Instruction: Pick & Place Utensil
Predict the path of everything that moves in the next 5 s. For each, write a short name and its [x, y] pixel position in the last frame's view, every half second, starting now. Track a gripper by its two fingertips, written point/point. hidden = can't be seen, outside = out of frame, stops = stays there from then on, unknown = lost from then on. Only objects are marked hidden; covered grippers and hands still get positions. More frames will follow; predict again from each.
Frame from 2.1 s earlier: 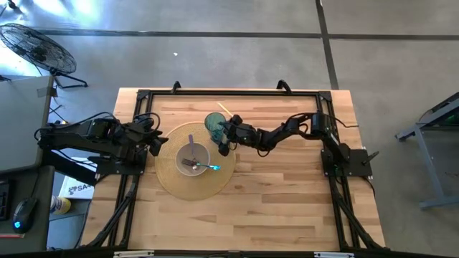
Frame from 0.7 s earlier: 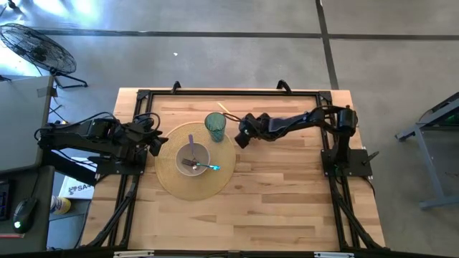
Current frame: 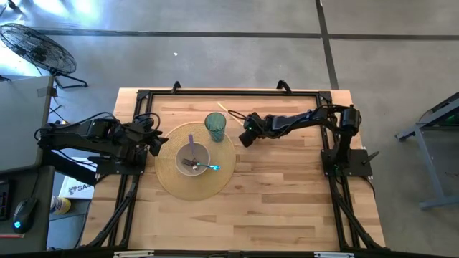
wooden chopstick: [235, 118] [236, 118] [243, 119] [244, 120] [242, 116] [238, 114] [235, 115] [233, 115] [230, 114] [226, 113] [222, 111]
robot's right gripper: [250, 136]/[254, 133] [252, 140]/[253, 139] [260, 141]/[260, 140] [269, 126]/[269, 126] [266, 109]/[266, 109] [258, 106]/[258, 106] [249, 104]/[249, 103] [246, 104]/[246, 103] [245, 106]/[245, 105] [246, 106]/[243, 102] [248, 100]/[250, 93]

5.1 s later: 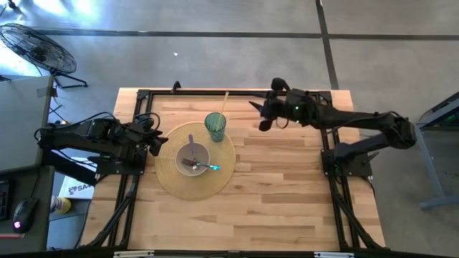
robot's left gripper: [163, 133]/[168, 138] [163, 133]/[168, 138] [163, 133]/[168, 138] [163, 133]/[168, 138] [163, 133]/[168, 138] [163, 133]/[168, 138] [163, 133]/[168, 138] [163, 133]/[168, 138] [166, 131]/[171, 136] [168, 133]/[173, 137] [183, 157]/[179, 166]
robot's right gripper: [248, 102]/[250, 95] [266, 111]/[266, 111] [288, 125]/[288, 124] [314, 136]/[314, 135] [296, 134]/[296, 133] [289, 135]/[289, 135] [287, 140]/[288, 140] stops

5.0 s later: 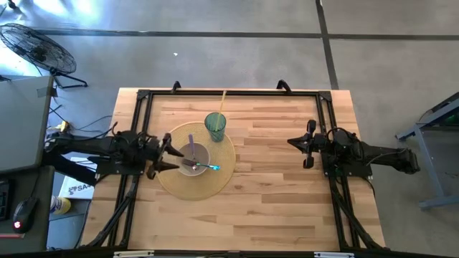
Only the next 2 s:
robot's left gripper: [183, 157]/[179, 166] [182, 145]/[180, 155] [182, 140]/[182, 150] stops

